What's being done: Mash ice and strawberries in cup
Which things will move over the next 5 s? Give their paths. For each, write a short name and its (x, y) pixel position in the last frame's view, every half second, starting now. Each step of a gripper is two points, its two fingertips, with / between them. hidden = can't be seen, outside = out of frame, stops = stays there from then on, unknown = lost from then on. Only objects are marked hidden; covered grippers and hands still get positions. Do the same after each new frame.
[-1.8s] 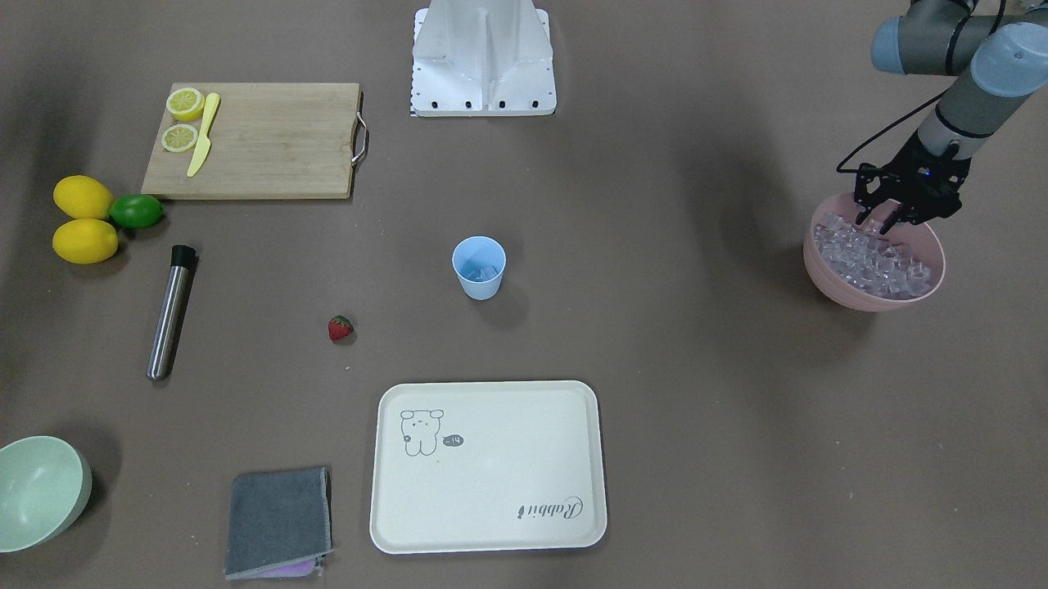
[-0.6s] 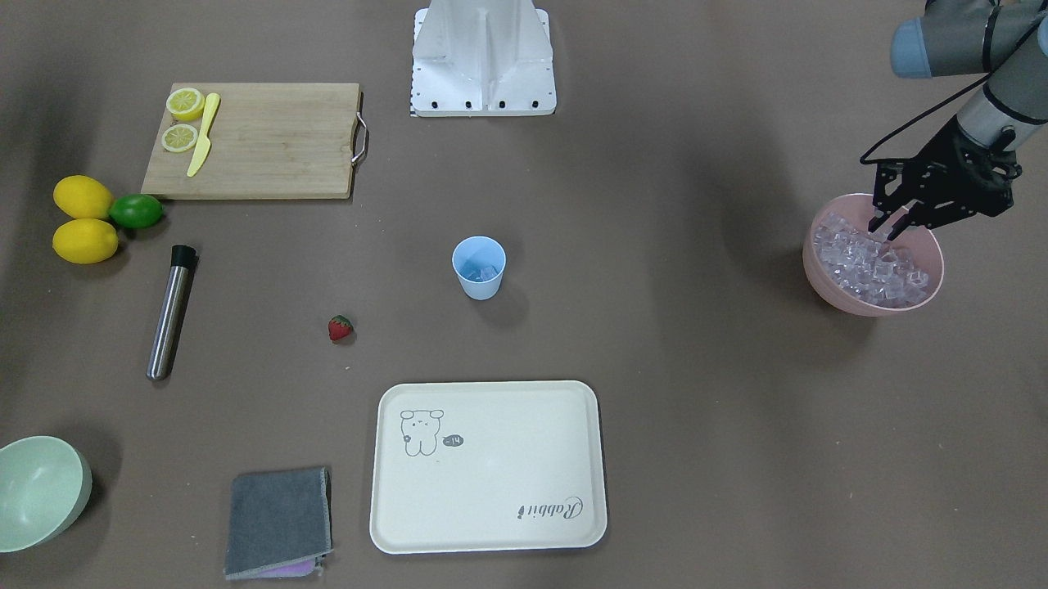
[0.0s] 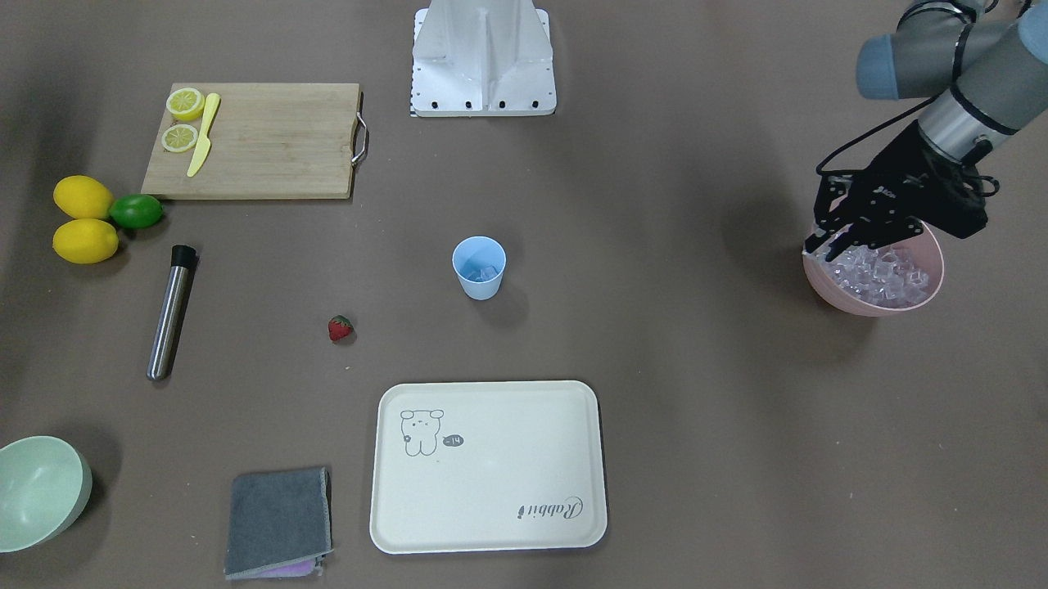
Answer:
clear ice cube: (819, 254) (702, 249) (585, 244) (492, 240) (483, 236) (478, 254) (477, 267) stops
robot's left gripper: (821, 257)/(806, 249) (686, 258)/(672, 251) (567, 252)/(552, 246) (494, 242)/(479, 237) (488, 241)/(473, 236) (506, 239)/(459, 224) (564, 239)/(506, 222) (701, 230)/(637, 214) (923, 221)/(854, 204) outside/(1030, 176) outside
robot's right gripper: outside outside outside outside outside outside outside outside (145, 271)/(76, 273) (243, 267)/(174, 267) (300, 285)/(233, 285)

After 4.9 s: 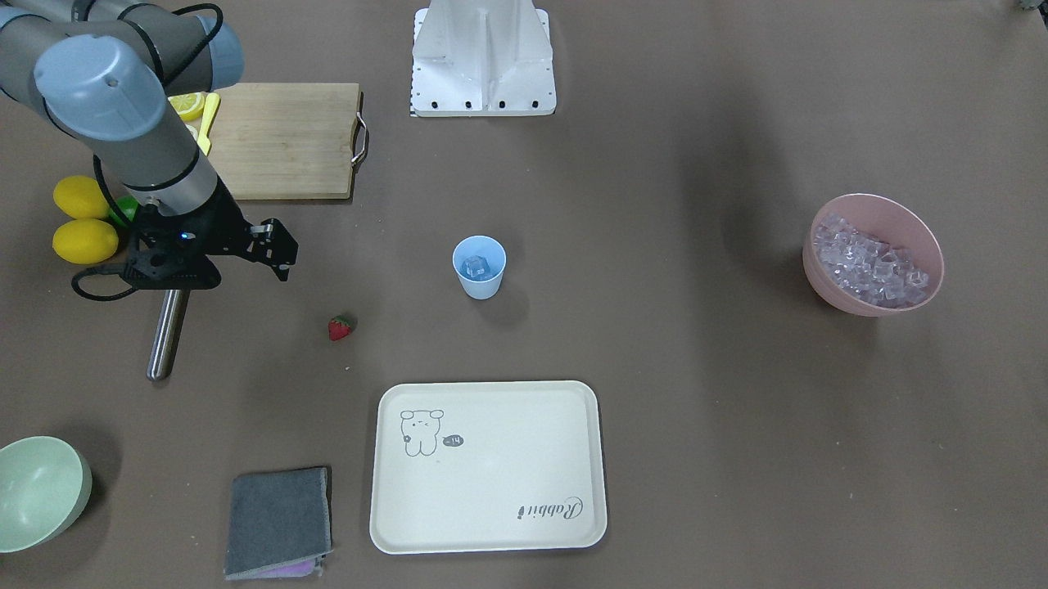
red strawberry: (341, 329) (341, 329) (341, 329) (341, 329) (373, 310) (421, 281) (455, 265) (472, 266) (489, 267) stops
robot's right gripper: (284, 278)/(216, 277) (341, 316)/(278, 315) (366, 336)/(307, 335) (365, 334)/(315, 333) (358, 331)/(337, 331) (417, 296)/(394, 300) (482, 260)/(460, 265) (495, 248)/(469, 254) (504, 230)/(444, 242) (406, 254)/(343, 259) (252, 279)/(182, 280)

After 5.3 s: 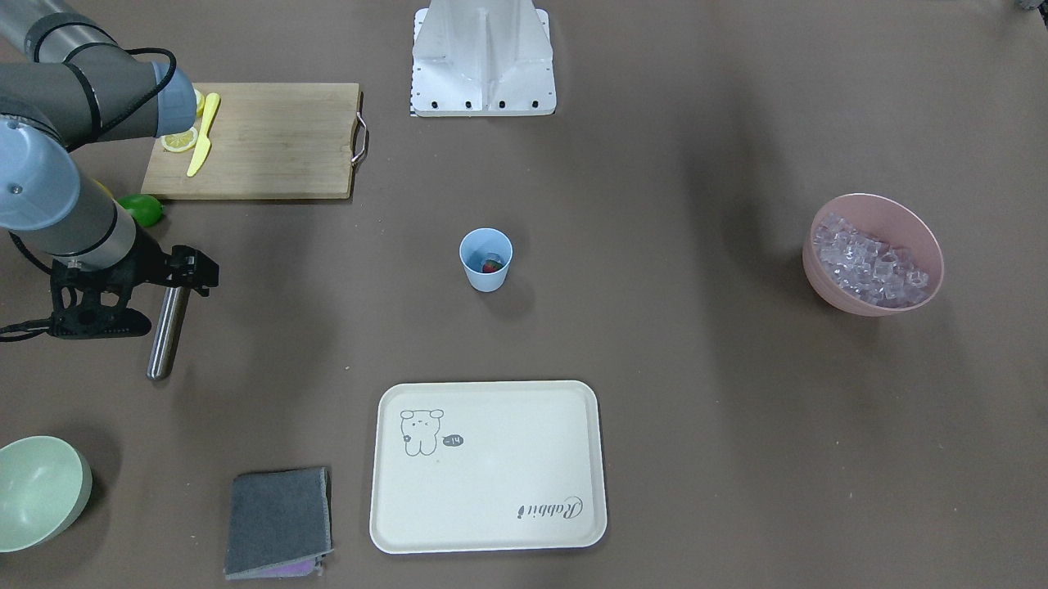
steel muddler with black tip: (170, 313) (170, 313) (170, 313) (170, 313) (173, 313) (180, 311) (198, 305) (262, 277) (332, 247) (392, 227) (440, 223)
robot's right gripper: (206, 291)/(134, 293) (178, 332)/(109, 331) (173, 346)/(110, 342) (178, 349)/(131, 347) (191, 344)/(150, 342) (186, 343)/(167, 342) (206, 336)/(187, 337) (237, 312)/(216, 316) (324, 263)/(303, 273) (430, 218)/(412, 233) (494, 180)/(477, 196)

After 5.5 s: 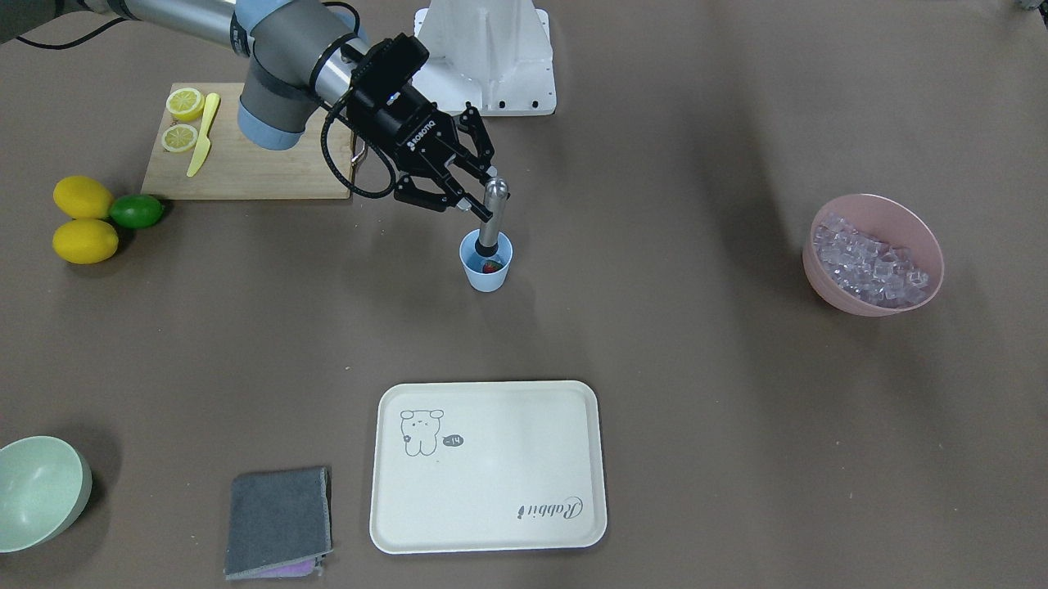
steel muddler with black tip: (491, 218) (493, 212) (494, 207) (491, 211) (485, 225) (478, 239) (488, 207) (497, 175) (437, 161) (358, 151) (285, 164)
robot's right gripper: (507, 207)/(492, 223) (502, 212)/(489, 226) (507, 203)/(493, 218) (513, 170)/(498, 187) (501, 219)/(487, 235) (498, 235)/(484, 250) (519, 213)/(503, 229) (518, 178)/(500, 194) (474, 180)/(454, 191) (361, 168)/(340, 170) (282, 208)/(263, 207)

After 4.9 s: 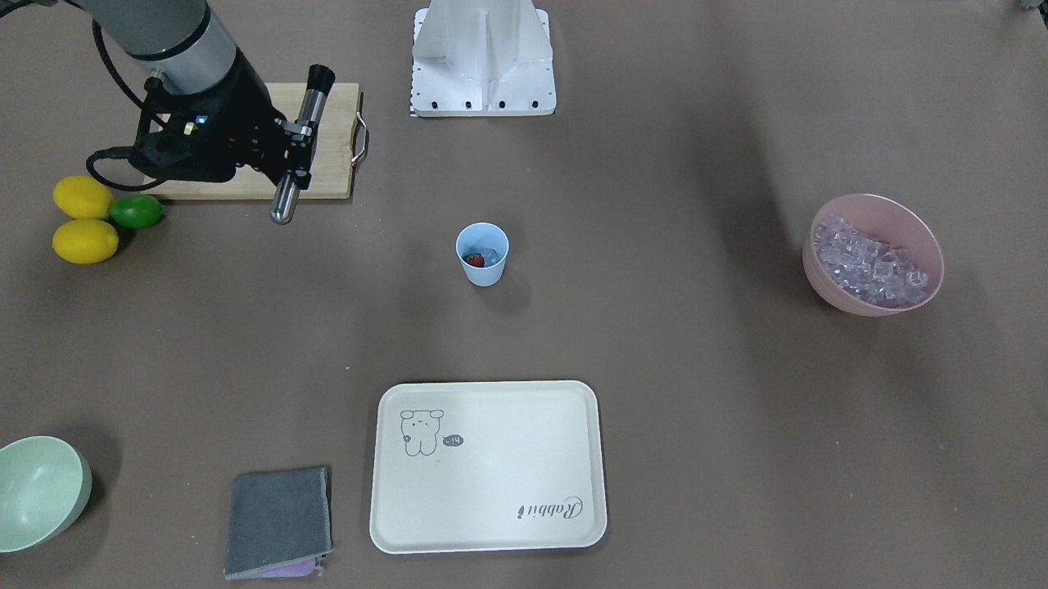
steel muddler with black tip: (301, 144) (246, 214) (194, 280) (187, 291) (180, 301) stops
robot's right gripper: (304, 186)/(284, 185) (243, 263)/(225, 264) (204, 313)/(187, 314) (184, 328)/(167, 329) (188, 335)/(147, 336) (193, 335)/(131, 337) (136, 344)/(69, 347) outside outside outside outside

